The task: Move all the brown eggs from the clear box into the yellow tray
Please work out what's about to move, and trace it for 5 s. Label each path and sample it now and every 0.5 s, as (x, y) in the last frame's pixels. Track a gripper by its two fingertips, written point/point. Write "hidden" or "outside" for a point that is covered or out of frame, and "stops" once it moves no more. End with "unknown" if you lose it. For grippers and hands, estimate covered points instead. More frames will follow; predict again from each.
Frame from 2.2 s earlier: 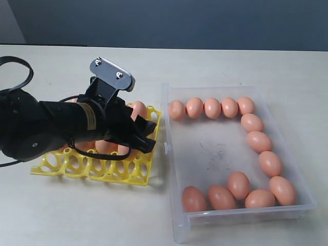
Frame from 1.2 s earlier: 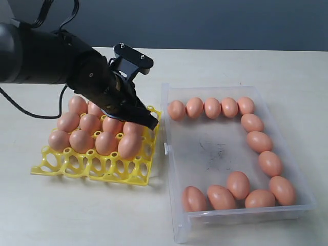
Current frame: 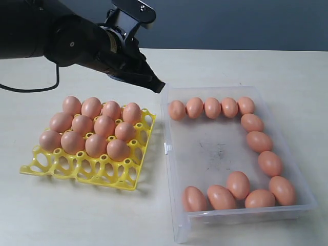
brown egg: (238, 185) (238, 185) (238, 185) (238, 186) (236, 182) (233, 178) (242, 176) (252, 175) (252, 173) (249, 169) (246, 148)
brown egg: (194, 200) (194, 200) (194, 200) (194, 200) (196, 200) (199, 201) (209, 198) (217, 194) stops
brown egg: (221, 198) (221, 198) (221, 198) (221, 198) (223, 199) (224, 199) (232, 196) (240, 193) stops
robot's left gripper: (145, 71)/(145, 72) (183, 117)/(184, 117) (215, 155)/(240, 169) (228, 176)/(254, 187) (241, 183)/(262, 194) (238, 175)/(257, 188) (211, 167)/(231, 179) (237, 166)/(260, 176) (240, 173)/(263, 184) (242, 168)/(264, 176) (236, 149)/(255, 161)

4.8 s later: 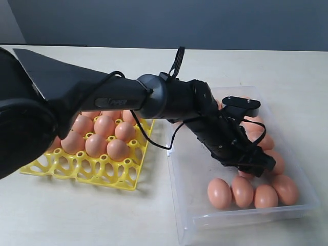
brown egg: (248, 167) (223, 110) (168, 77) (112, 107) (55, 137) hidden hidden hidden (40, 160) stops
robot's left gripper: (241, 165)/(262, 175) (232, 97)/(252, 111) (132, 71)/(154, 83) (52, 121)/(76, 129) (13, 141)/(40, 144) (29, 151)/(54, 156) (29, 151)/(54, 155) (34, 140)/(63, 145) (82, 111)/(107, 119) (195, 130)/(220, 142) (201, 179)/(227, 186)

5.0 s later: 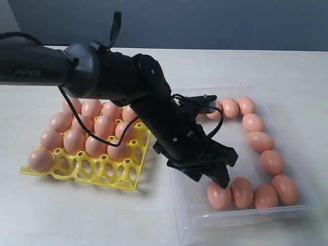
brown egg: (219, 194) (218, 196) (217, 197) hidden (223, 88) (151, 92) (87, 110) (61, 135) (61, 146) (68, 151) (63, 160)
robot's left gripper: (201, 179)/(227, 186) (210, 189)/(236, 197) (206, 187)/(230, 206) (216, 169)/(236, 185) (231, 100)/(255, 116) (132, 82)/(155, 93) (54, 118)/(80, 126) (43, 141)/(68, 150) (56, 155)/(79, 164) (62, 147)/(86, 155) (53, 148)/(79, 156)

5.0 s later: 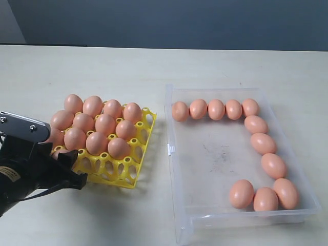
brown egg: (241, 194) (241, 194) (241, 194) (241, 194) (241, 194) (241, 194) (231, 176) (207, 131) (184, 86) (105, 122) (88, 144)
robot's left gripper: (53, 148)/(79, 156) (53, 144)/(79, 152) (53, 125)/(80, 133) (139, 98)/(162, 107) (213, 169)/(238, 180) (231, 176)/(255, 188) (233, 193)/(257, 206) (234, 188)/(254, 202) (211, 72)/(234, 87) (82, 125)/(104, 135) (83, 146)/(105, 156)

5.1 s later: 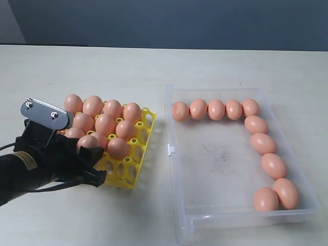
brown egg: (89, 147) (87, 148) (87, 156) (88, 163) stops
brown egg: (266, 200) (266, 200) (266, 200) (266, 200) (266, 200) (266, 200) (265, 201) (265, 202) (225, 135) (164, 115) (119, 112)
robot's left gripper: (83, 144)/(104, 154) (81, 144)/(103, 153) (82, 130)/(107, 139) (140, 96)/(164, 105) (216, 140)/(239, 143) (250, 184)/(275, 193) (250, 188)/(275, 198) (265, 200)/(288, 212) (233, 118)/(253, 131) (146, 74)/(171, 83) (99, 108)/(124, 113)

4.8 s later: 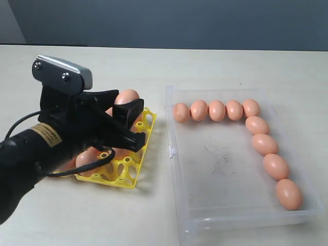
yellow egg tray: (93, 145) (93, 145) (93, 145) (93, 144) (92, 142) (92, 143) (92, 143) (91, 141) (87, 138) (87, 137) (85, 140)
brown egg: (118, 148) (118, 148) (120, 147) (120, 146) (118, 146) (118, 146) (118, 146) (116, 143) (108, 142) (106, 142) (101, 147)
brown egg: hidden hidden (39, 156) (39, 156) (38, 154) (38, 154) hidden (37, 151) (31, 144) (30, 142) (28, 141)
brown egg: (63, 161) hidden hidden hidden hidden hidden hidden hidden (48, 148) hidden hidden
brown egg: (127, 103) (107, 126) (111, 145) (112, 155) (111, 163) (111, 163) (110, 163) hidden (94, 159) (93, 159) hidden
robot's left gripper: (120, 94)/(144, 104) (101, 120)/(124, 126) (105, 139)/(127, 146) (106, 147)/(128, 154) (104, 155)/(130, 162) (107, 143)/(126, 147) (109, 141)/(109, 141) (115, 161)/(115, 161) (114, 168)/(114, 168) (99, 141)/(100, 141) (93, 152)/(93, 152)

